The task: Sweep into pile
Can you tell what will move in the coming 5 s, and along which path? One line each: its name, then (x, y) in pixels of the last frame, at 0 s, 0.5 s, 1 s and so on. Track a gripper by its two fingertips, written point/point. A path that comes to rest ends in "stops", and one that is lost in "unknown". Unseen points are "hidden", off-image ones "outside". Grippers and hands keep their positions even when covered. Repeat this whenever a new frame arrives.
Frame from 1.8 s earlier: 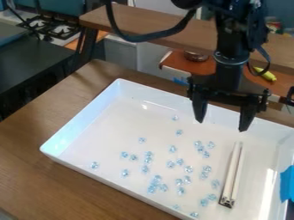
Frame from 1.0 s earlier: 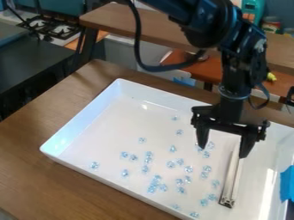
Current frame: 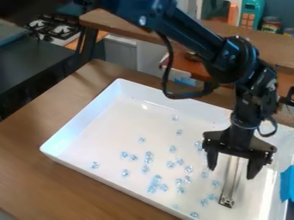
silver metal bar: (232, 175) (233, 175) (215, 172) (184, 163) (153, 157) (102, 145) (74, 130) (124, 126) (190, 155) (196, 173) (202, 191)
blue crystal beads: (174, 168) (174, 168) (170, 167) (160, 165) (145, 164) (119, 158) (109, 157) stops
black robot gripper: (212, 170)/(250, 179) (220, 181)/(243, 188) (204, 180)/(223, 186) (173, 172)/(192, 177) (143, 164)/(160, 170) (92, 152)/(109, 157) (63, 136)/(79, 140) (115, 135)/(132, 138) (179, 164)/(198, 168) (185, 180)/(205, 185) (191, 196)/(211, 202)

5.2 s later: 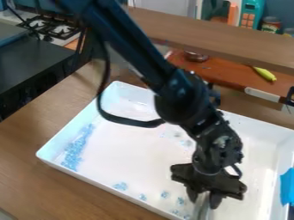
silver metal bar: (204, 198) (163, 188) (140, 175) (104, 159) (87, 147) (108, 141) (162, 144) (216, 146) (252, 150) (249, 154) (213, 146)
blue crystal beads: (109, 157) (102, 162) (96, 161) (86, 154) (82, 152) (84, 159) stops
white plastic tray: (175, 159) (173, 165) (172, 164) (173, 163) (173, 163) (171, 166) stops
black robot gripper: (193, 202)/(213, 209) (153, 194)/(172, 200) (130, 183)/(147, 188) (94, 166)/(110, 173) (77, 154)/(92, 161) (97, 151)/(113, 156) (151, 155)/(168, 160) (204, 158)/(223, 163) (239, 162)/(259, 168) (238, 166)/(256, 171) (202, 156)/(219, 161)

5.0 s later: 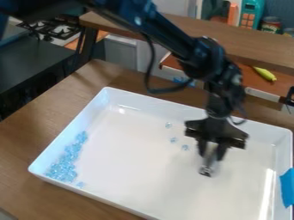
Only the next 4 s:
silver metal bar: (213, 146) (178, 136) (145, 130) (101, 131) (80, 138) (121, 136) (187, 148) (240, 171) (246, 186)
blue crystal beads: (83, 159) (80, 157) (76, 157) (71, 157) (67, 160) (72, 161) stops
black robot gripper: (202, 156)/(219, 161) (168, 146)/(185, 149) (136, 138)/(152, 141) (91, 140)/(107, 143) (69, 145)/(86, 149) (110, 145)/(128, 149) (174, 156)/(193, 161) (228, 177)/(250, 182) (235, 182)/(260, 189)

